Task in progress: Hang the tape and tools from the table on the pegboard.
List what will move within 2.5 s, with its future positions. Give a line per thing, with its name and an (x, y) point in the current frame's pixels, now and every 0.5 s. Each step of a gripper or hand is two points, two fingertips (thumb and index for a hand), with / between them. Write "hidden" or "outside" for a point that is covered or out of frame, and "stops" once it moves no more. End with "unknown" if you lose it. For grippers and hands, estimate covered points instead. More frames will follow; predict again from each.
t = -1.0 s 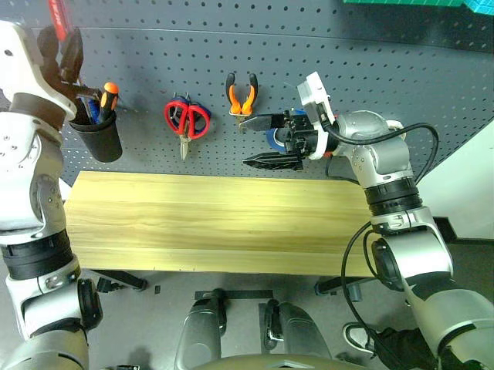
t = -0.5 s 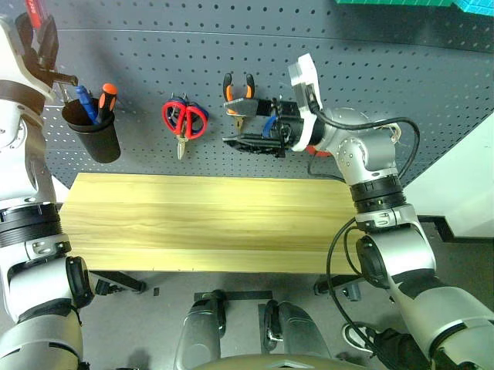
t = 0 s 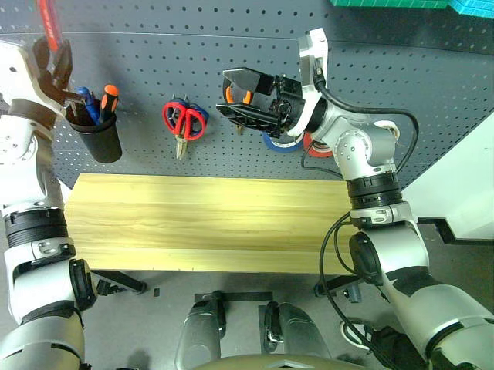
red-handled screwdriver: (57, 52) (75, 91) (92, 125) (105, 128) (93, 130) (84, 133)
left gripper: (42, 37)/(66, 39) (63, 76)/(82, 78) (26, 66)/(81, 83) (81, 160)/(117, 177) (154, 181)/(178, 198) (176, 200)/(189, 226)
right gripper: (222, 72)/(215, 106) (222, 81)/(216, 116) (232, 86)/(224, 121) (253, 142)/(249, 172) (267, 161)/(259, 186) (283, 181)/(275, 206)
human hand: outside outside (468, 247)/(458, 251) (457, 244)/(449, 247) (444, 240)/(439, 247) (441, 230)/(435, 237)

